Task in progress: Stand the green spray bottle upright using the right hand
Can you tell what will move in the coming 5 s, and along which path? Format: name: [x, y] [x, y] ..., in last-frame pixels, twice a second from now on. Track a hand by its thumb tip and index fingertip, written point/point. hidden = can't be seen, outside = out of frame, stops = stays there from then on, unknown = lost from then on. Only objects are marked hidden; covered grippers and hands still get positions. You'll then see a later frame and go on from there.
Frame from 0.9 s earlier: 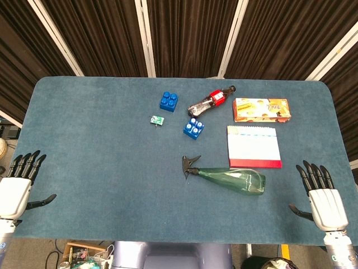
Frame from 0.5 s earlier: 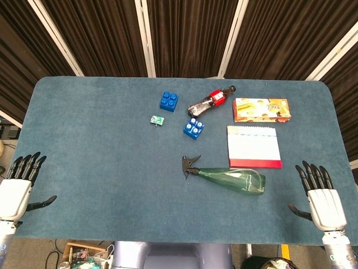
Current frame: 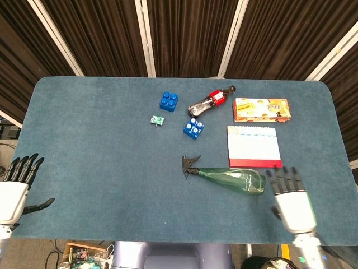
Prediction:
green spray bottle: [229, 178] [229, 178] [230, 178] [232, 175] [233, 173] [233, 172] [219, 171] [213, 168] [214, 172] [207, 179] [206, 180]
left hand: [54, 198]/[44, 158] [52, 198]/[41, 157] [51, 197]/[39, 156] [49, 194]/[36, 154] [49, 193]/[37, 153] [48, 194]/[35, 154] stops
right hand: [272, 207]/[267, 171] [236, 191]/[231, 166] [215, 180]/[211, 164] [220, 179]/[218, 162] [222, 178]/[218, 161] [222, 179]/[218, 161] [213, 182]/[210, 158] [205, 182]/[205, 156] [204, 186]/[207, 162] [200, 193]/[200, 170] [199, 195]/[200, 170]

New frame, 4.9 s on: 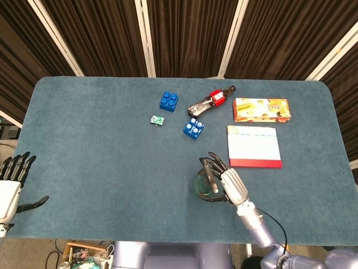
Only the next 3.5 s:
green spray bottle: [205, 180] [209, 178] [213, 178] [211, 176] [210, 174] [207, 171] [208, 172] [210, 174]
right hand: [199, 195]/[198, 172] [202, 193]/[208, 161] [207, 194]/[207, 161] [210, 194]/[209, 158] [214, 194]/[213, 155] [225, 191]/[226, 152] [258, 187]/[260, 150] [299, 186]/[313, 150]

